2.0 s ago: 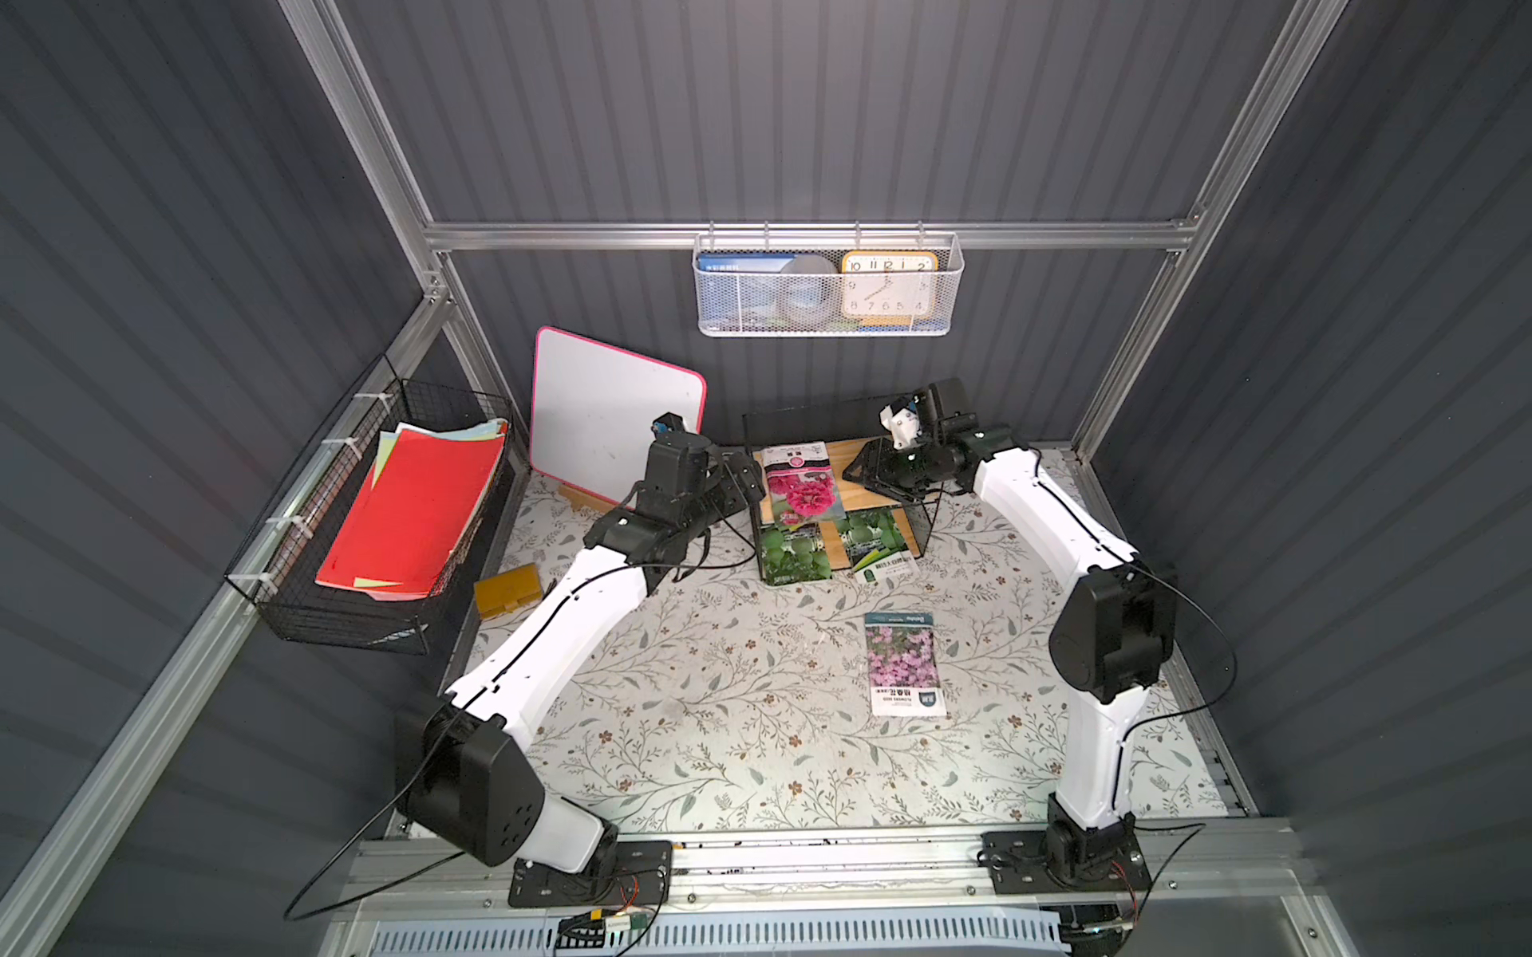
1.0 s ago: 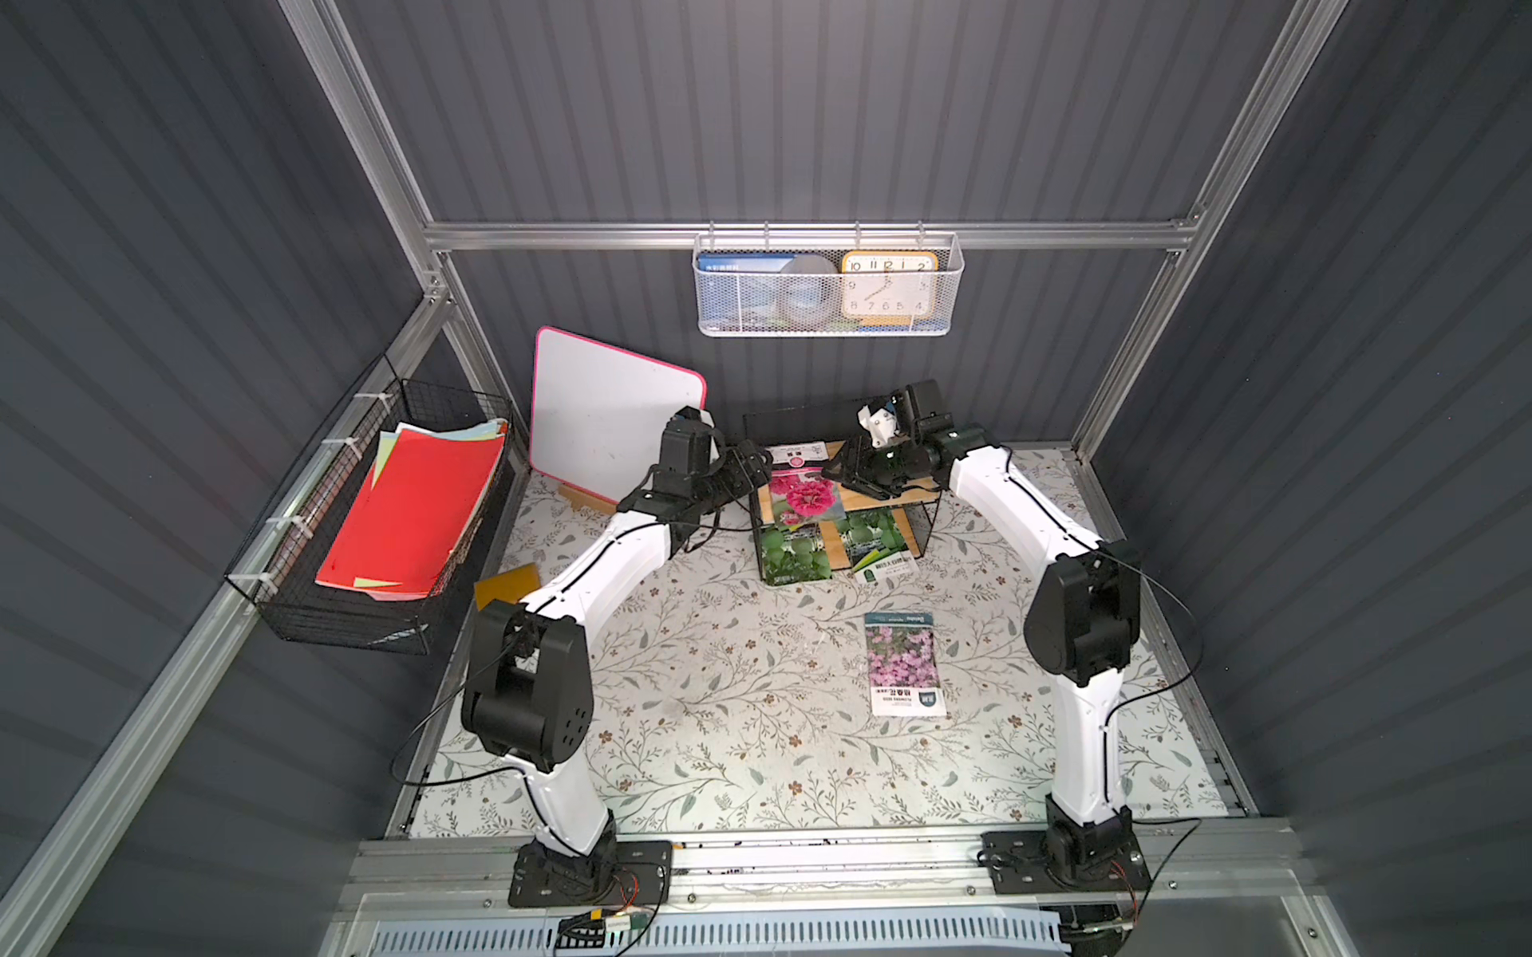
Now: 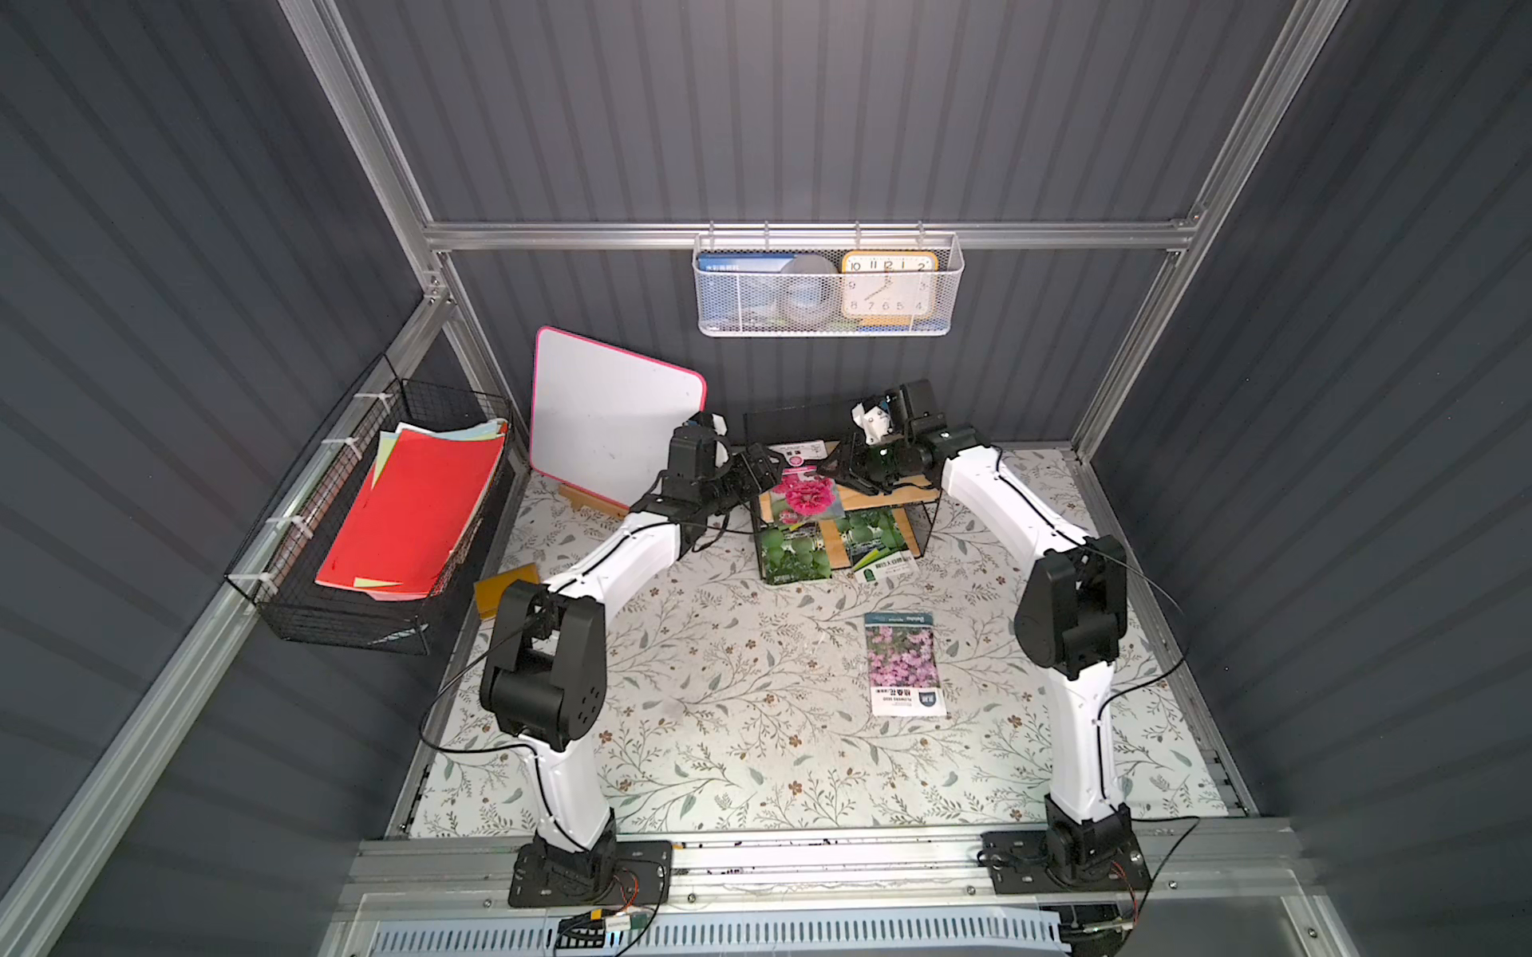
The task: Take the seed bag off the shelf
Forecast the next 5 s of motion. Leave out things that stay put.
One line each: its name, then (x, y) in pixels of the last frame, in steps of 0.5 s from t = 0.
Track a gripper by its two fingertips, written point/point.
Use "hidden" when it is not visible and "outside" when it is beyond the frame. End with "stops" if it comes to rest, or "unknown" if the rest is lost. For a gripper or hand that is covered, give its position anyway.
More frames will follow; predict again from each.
pink flower seed bag: (802, 483) (799, 483) (797, 483) (792, 483) (792, 483) (804, 481) (847, 474) (876, 543) (840, 646) (826, 660) (823, 668)
robot's left gripper: (747, 473)/(780, 455) (750, 473)/(782, 456) (750, 473)/(782, 456) (750, 474)/(782, 456) (750, 474)/(782, 456) (734, 460)/(776, 440) (713, 434)/(760, 416) (694, 445)/(743, 427) (682, 484)/(732, 467) (686, 494)/(734, 479) (691, 494)/(739, 479)
robot's right gripper: (815, 471)/(829, 480) (812, 471)/(824, 478) (806, 471)/(815, 477) (802, 478)/(807, 481) (805, 480)/(806, 481) (820, 473)/(820, 473) (867, 463)/(867, 463) (897, 532)/(898, 532) (859, 633)/(860, 633) (849, 651)/(849, 651) (847, 664)/(847, 665)

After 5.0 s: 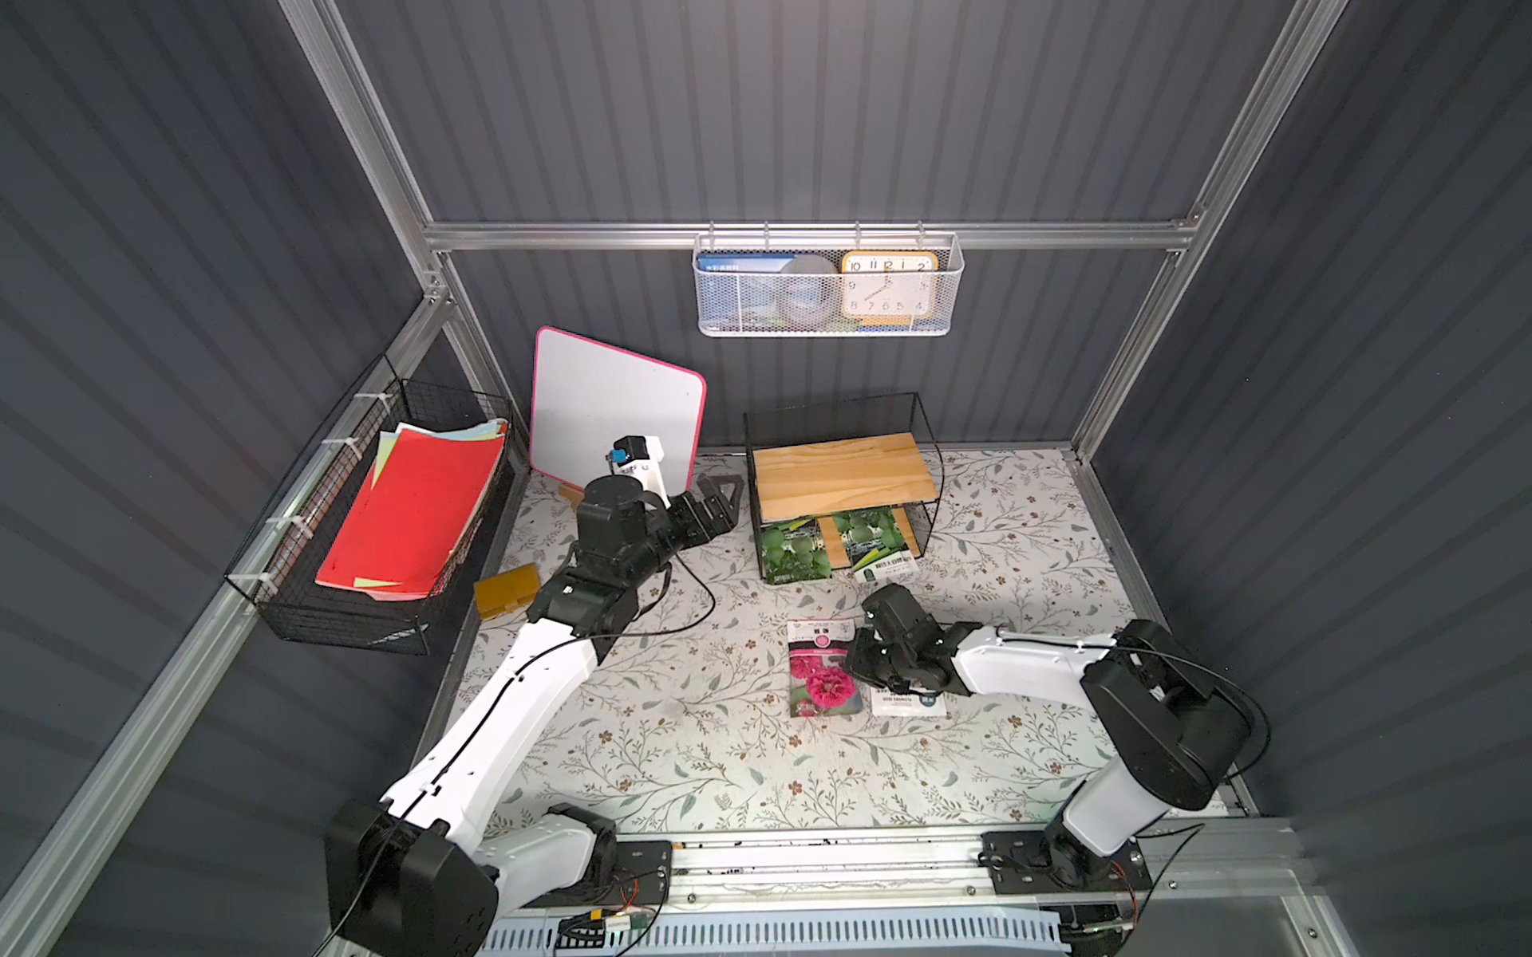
robot's left gripper: (691, 494)/(739, 479) (691, 495)/(739, 480) (691, 495)/(739, 480) (733, 507)/(784, 499) (730, 522)/(781, 505) stops
robot's right gripper: (847, 664)/(847, 665) (835, 657)/(848, 663) (840, 657)/(867, 668) (880, 610)/(908, 622) (872, 599)/(893, 610) (881, 586)/(895, 604) (881, 563)/(891, 583) (883, 565)/(892, 585) (879, 565)/(886, 582) (879, 565)/(881, 571) (879, 563)/(879, 563)

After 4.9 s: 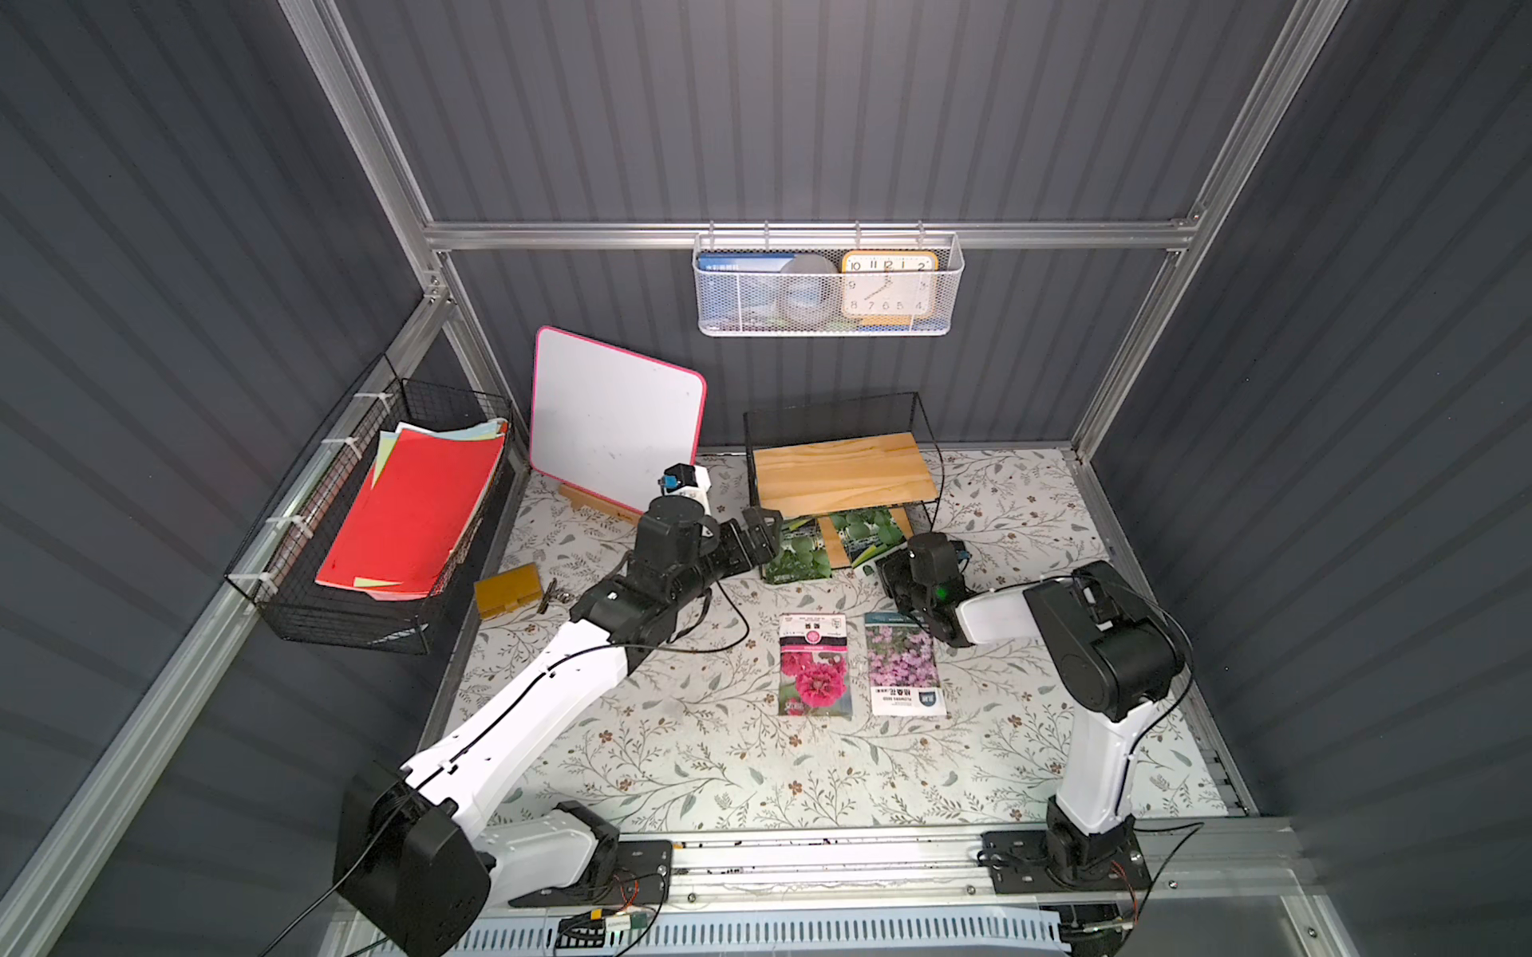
green vegetable seed bag: (871, 534) (885, 539) (905, 547) (948, 575) (1007, 627) (1004, 641) (1000, 655) stops
robot's right gripper: (879, 563)/(879, 564) (887, 537)/(887, 537) (903, 551)/(903, 552) (962, 596)/(962, 596) (1015, 657)/(1016, 658) (1014, 671)/(1014, 672) (1010, 689)/(1010, 690) (1003, 698)/(1003, 699) (1005, 694)/(1012, 710) (1001, 681)/(1018, 721) (994, 651)/(1023, 705)

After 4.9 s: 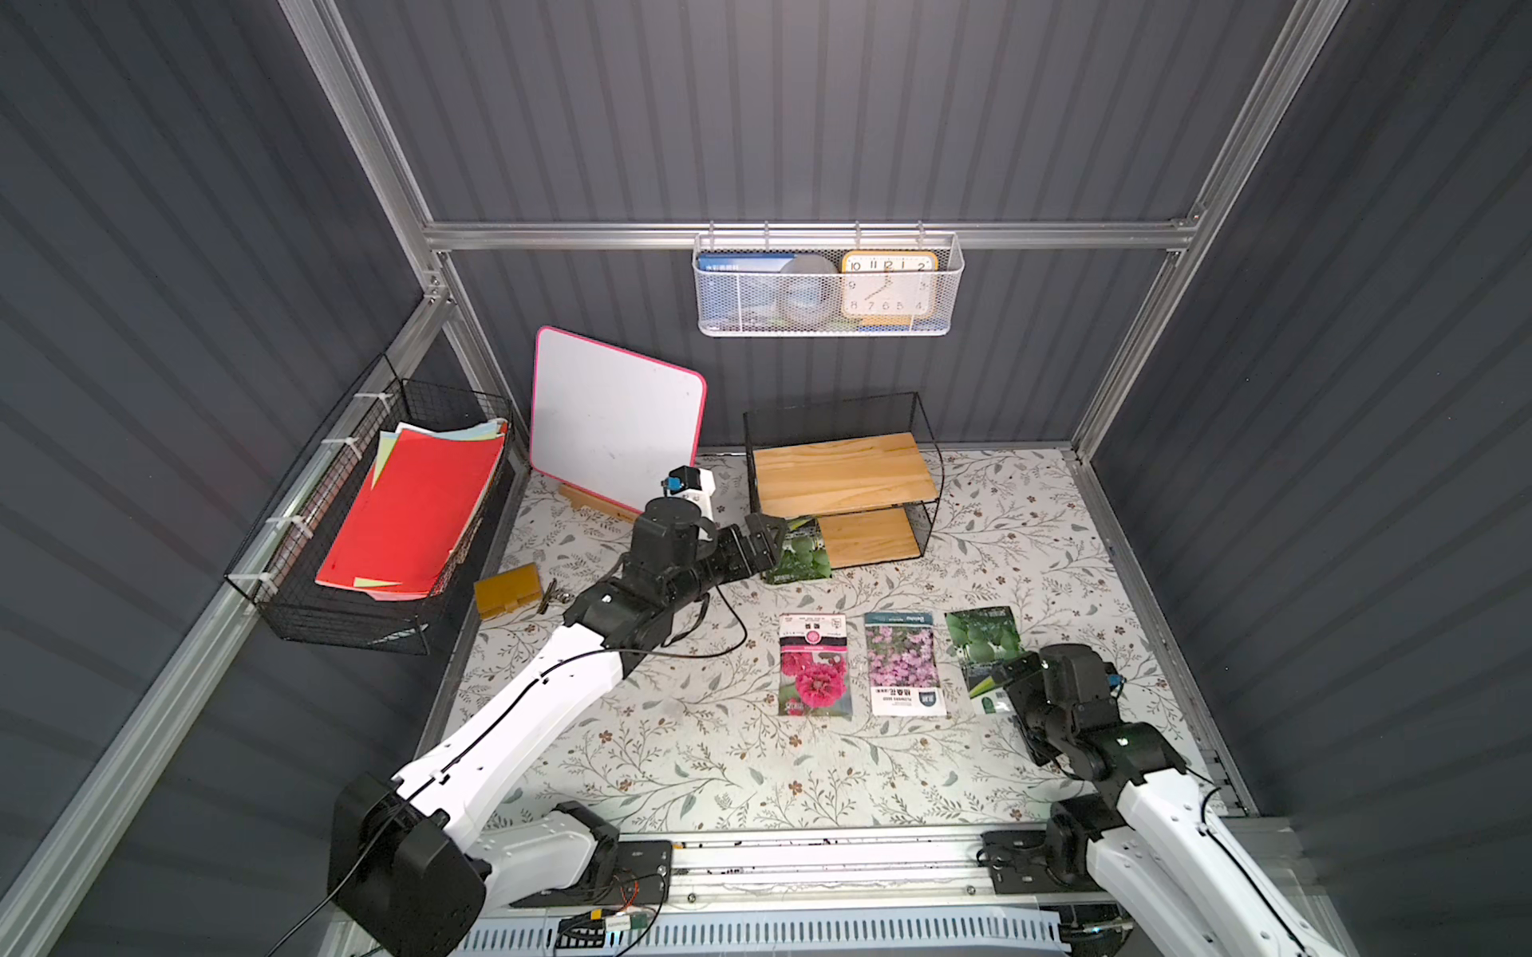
robot's left gripper: (734, 534)/(784, 520) (766, 573)/(816, 562) (792, 622)/(833, 601) (811, 612)/(837, 583) (812, 615)/(829, 584) (797, 592)/(809, 562) (799, 603)/(810, 574) (802, 579)/(812, 550) (795, 586)/(806, 557) (787, 577)/(797, 548) (789, 574)/(799, 546)
robot's right gripper: (998, 667)/(1024, 723) (959, 597)/(997, 631) (934, 556)/(978, 569) stops

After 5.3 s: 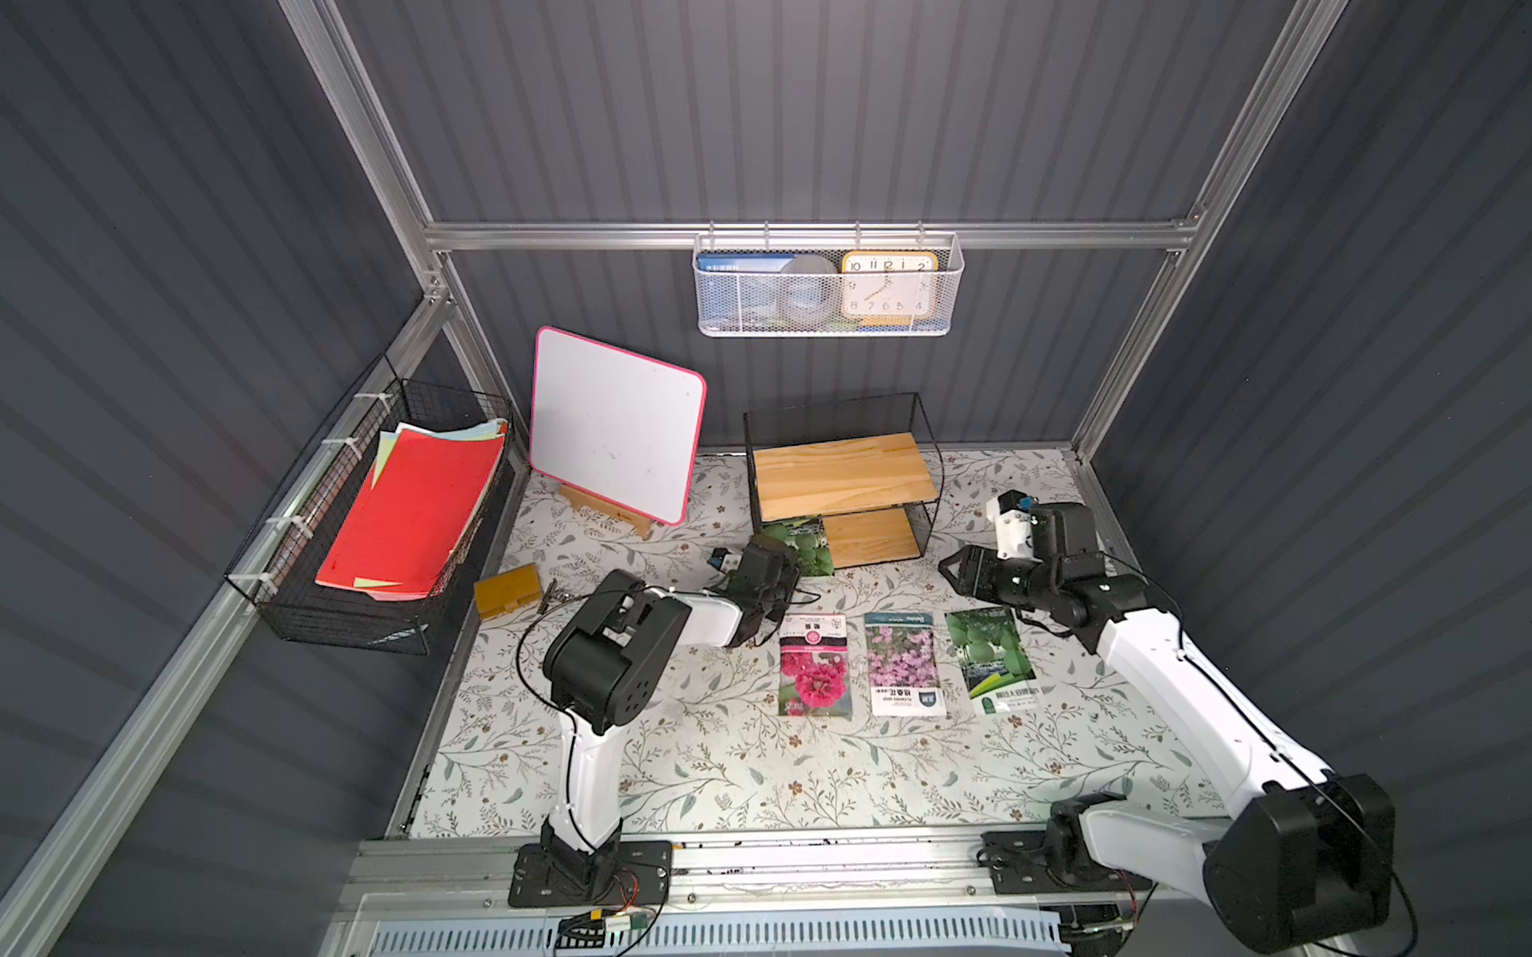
green vegetable seed bag: (795, 538) (797, 538) (795, 541) (805, 561) (794, 563) (766, 580) (736, 613) (729, 642) (730, 656) stops
robot's left gripper: (790, 571)/(795, 559) (792, 566)/(793, 565) (791, 566)/(791, 566) (797, 578)/(797, 578) (787, 568)/(787, 568) (765, 600)/(765, 600) (730, 648)/(731, 647) (724, 667)/(724, 667) (725, 688)/(725, 688) (710, 706)/(724, 683) (706, 710)/(734, 659)

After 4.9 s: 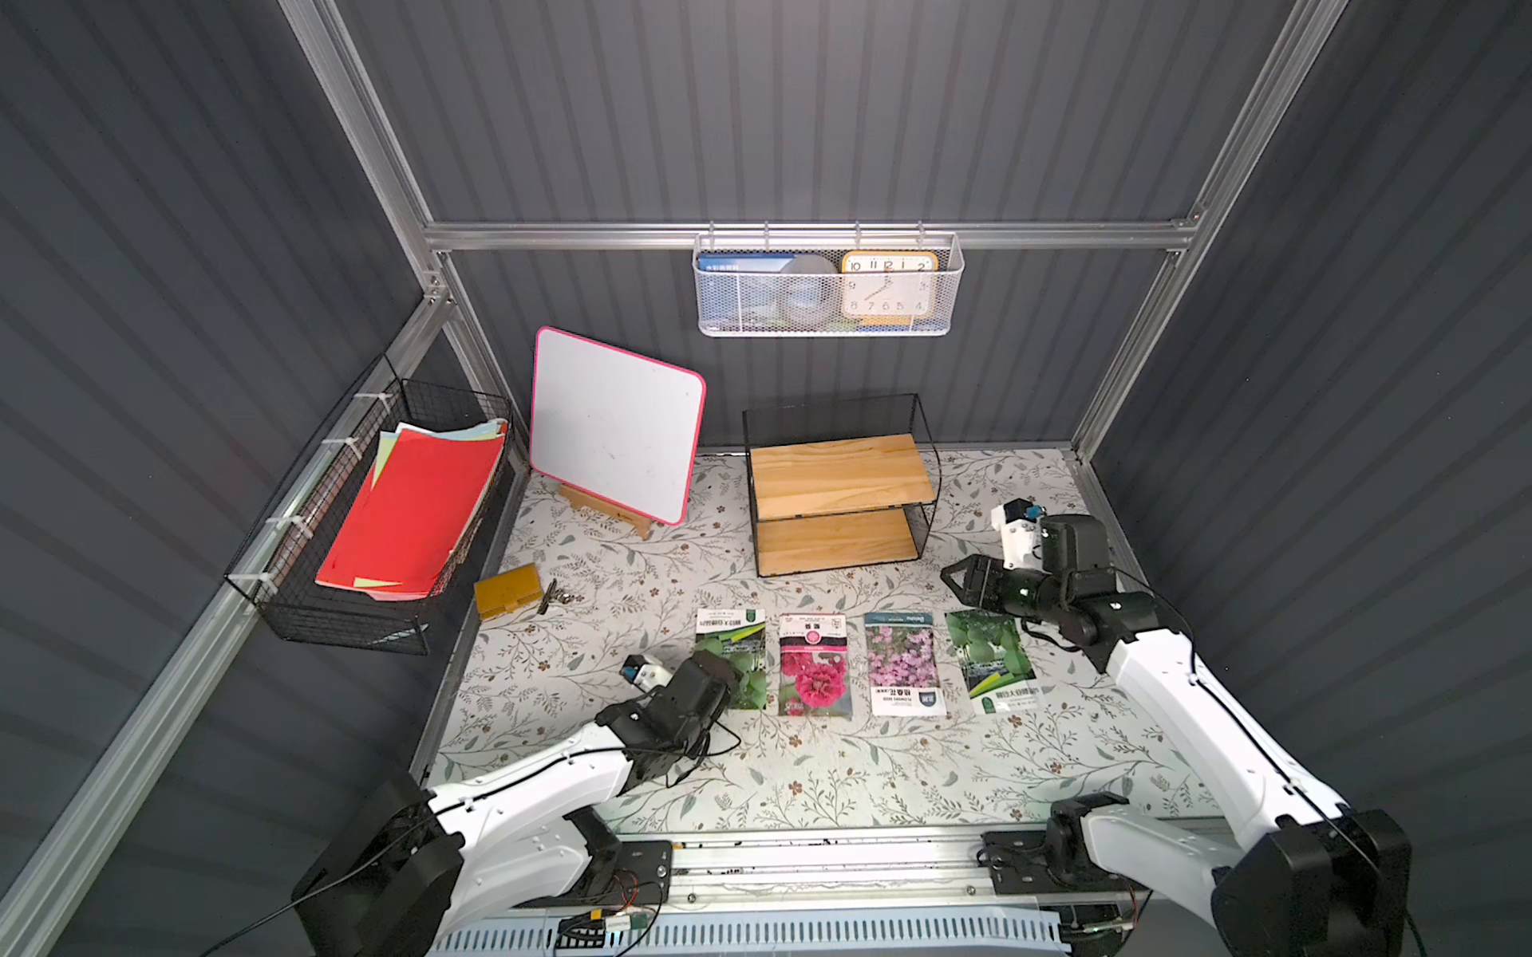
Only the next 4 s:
robot's left gripper: (707, 710)/(733, 659) (699, 716)/(730, 662) (644, 618)/(683, 562) (522, 568)/(576, 526) (551, 567)/(608, 539) (554, 544)/(612, 526) stops
robot's right gripper: (942, 574)/(966, 580) (940, 574)/(964, 580) (938, 573)/(962, 579) (953, 567)/(979, 575) (976, 571)/(1004, 581) (1011, 583)/(1044, 593) (993, 585)/(1027, 591) (983, 564)/(1038, 572) (984, 561)/(1039, 569)

